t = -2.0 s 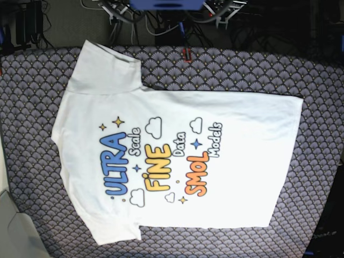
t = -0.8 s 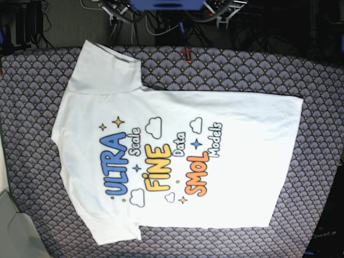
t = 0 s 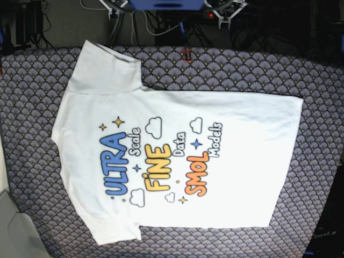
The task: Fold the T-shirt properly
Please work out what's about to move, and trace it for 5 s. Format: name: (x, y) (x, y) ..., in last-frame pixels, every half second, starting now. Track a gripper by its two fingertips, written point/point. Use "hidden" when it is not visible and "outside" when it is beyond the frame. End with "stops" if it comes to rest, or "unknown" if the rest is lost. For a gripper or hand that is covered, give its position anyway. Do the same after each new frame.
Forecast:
robot's left gripper: (218, 7)/(218, 7) (232, 5)/(232, 5) (257, 27)/(257, 27) (266, 60)/(253, 59) (268, 80)/(254, 78) (269, 87)/(255, 86) (285, 91)/(272, 91) (288, 94)/(275, 95) (283, 98)/(271, 99) (309, 97)/(299, 101) (307, 106)/(297, 110)
robot's right gripper: outside outside (86, 10)/(85, 10) (73, 55)/(62, 56) (83, 76)/(70, 76) (81, 72)/(69, 71) (84, 66)/(72, 65) (94, 65)/(92, 65) (94, 65)/(93, 65) (94, 68)/(93, 68) (94, 69)/(93, 69)

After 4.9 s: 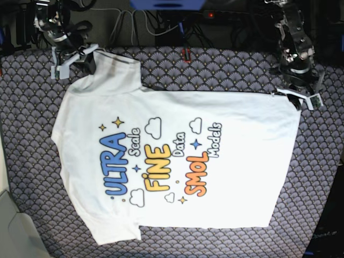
white printed T-shirt: (169, 153) (169, 153) (169, 153) (169, 153) (169, 153) (169, 153) (169, 153) (169, 155) (170, 166) (169, 172) (168, 177)
robot's left gripper: (307, 106)/(297, 109) (304, 102)/(293, 106) (306, 100)/(297, 104) (306, 101)/(296, 106) (304, 102)/(294, 106) (295, 105)/(295, 106) (292, 104)/(291, 104) (294, 114)/(293, 114) (287, 139)/(286, 140) (292, 157)/(292, 157) (292, 173)/(291, 173)
robot's right gripper: (94, 69)/(93, 69) (93, 69)/(93, 69) (93, 69)/(92, 69) (93, 69)/(92, 69) (94, 69)/(93, 69) (94, 69)/(93, 69) (91, 68)/(90, 68) (76, 93)/(75, 93) (71, 124)/(70, 124) (67, 143)/(66, 143) (73, 157)/(72, 157)

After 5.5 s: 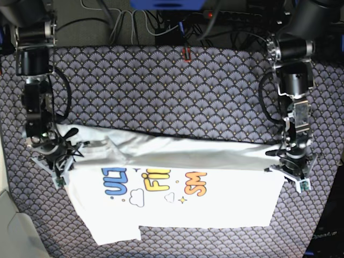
robot's left gripper: (290, 184)/(289, 184) (289, 187)/(289, 187) (290, 187)/(289, 187) (293, 186)/(286, 188) (304, 186)/(292, 189) (299, 148)/(288, 151) (300, 150)/(289, 153) (301, 153)/(289, 156) (298, 152)/(287, 156) (296, 154)/(285, 158) (288, 153)/(286, 154)
robot's right gripper: (72, 167)/(71, 168) (78, 169)/(77, 169) (92, 171)/(91, 172) (94, 174)/(88, 176) (82, 179)/(67, 183) (68, 145)/(52, 149) (66, 137)/(51, 140) (61, 136)/(59, 136) (61, 135)/(60, 135) stops

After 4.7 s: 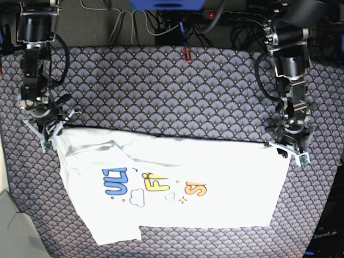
white printed T-shirt: (167, 182) (167, 182) (168, 175) (169, 164) (164, 146) (161, 133) (159, 127) (158, 124) stops
robot's left gripper: (294, 154)/(284, 157) (288, 153)/(286, 154) (292, 142)/(291, 142) (294, 128)/(293, 128) (293, 112)/(292, 112) (291, 95)/(289, 95) (290, 88)/(289, 88) (290, 85)/(289, 85) (298, 86)/(285, 88) (310, 109)/(296, 111) (306, 165)/(293, 169)
robot's right gripper: (61, 132)/(60, 132) (61, 133)/(60, 133) (61, 128)/(60, 128) (57, 112)/(56, 112) (47, 93)/(46, 94) (46, 77)/(45, 78) (38, 75)/(37, 75) (38, 70)/(37, 70) (44, 64)/(31, 69) (22, 83)/(9, 87) (47, 155)/(34, 159)

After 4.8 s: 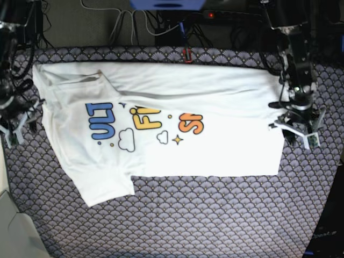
white printed T-shirt: (158, 122) (158, 122) (158, 122) (158, 122) (158, 122) (157, 122) (157, 122) (156, 121) (157, 114) (157, 105) (158, 100)
robot's left gripper: (304, 142)/(290, 145) (295, 175)/(282, 178) (286, 176)/(274, 178) (284, 170)/(272, 173) (285, 175)/(273, 177) (282, 168)/(270, 171) (273, 169)/(272, 169) (271, 170)/(270, 170) (284, 164)/(283, 164) (284, 147)/(284, 147) (292, 127)/(291, 127)
robot's right gripper: (37, 129)/(24, 134) (60, 166)/(48, 169) (65, 163)/(54, 164) (75, 162)/(63, 164) (66, 162)/(65, 162) (66, 161)/(65, 161) (66, 161)/(65, 161) (62, 158)/(60, 159) (53, 152)/(52, 152) (51, 127)/(50, 127) (48, 109)/(47, 110)

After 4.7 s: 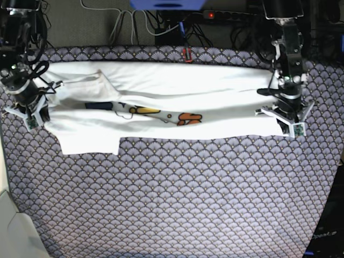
white printed T-shirt: (157, 102) (158, 99) (158, 96) stops
robot's left gripper: (284, 133)/(283, 133) (295, 120)/(294, 120) (293, 111)/(293, 111) (299, 109)/(289, 111) (299, 108)/(289, 110) (299, 105)/(288, 107) stops
robot's right gripper: (49, 120)/(47, 120) (51, 98)/(50, 99) (52, 90)/(50, 90) (54, 86)/(48, 89) (39, 80)/(27, 87) (44, 108)/(32, 115) (60, 137)/(49, 142) (71, 131)/(59, 135) (80, 131)/(69, 137) (79, 132)/(68, 136) (76, 131)/(75, 131)

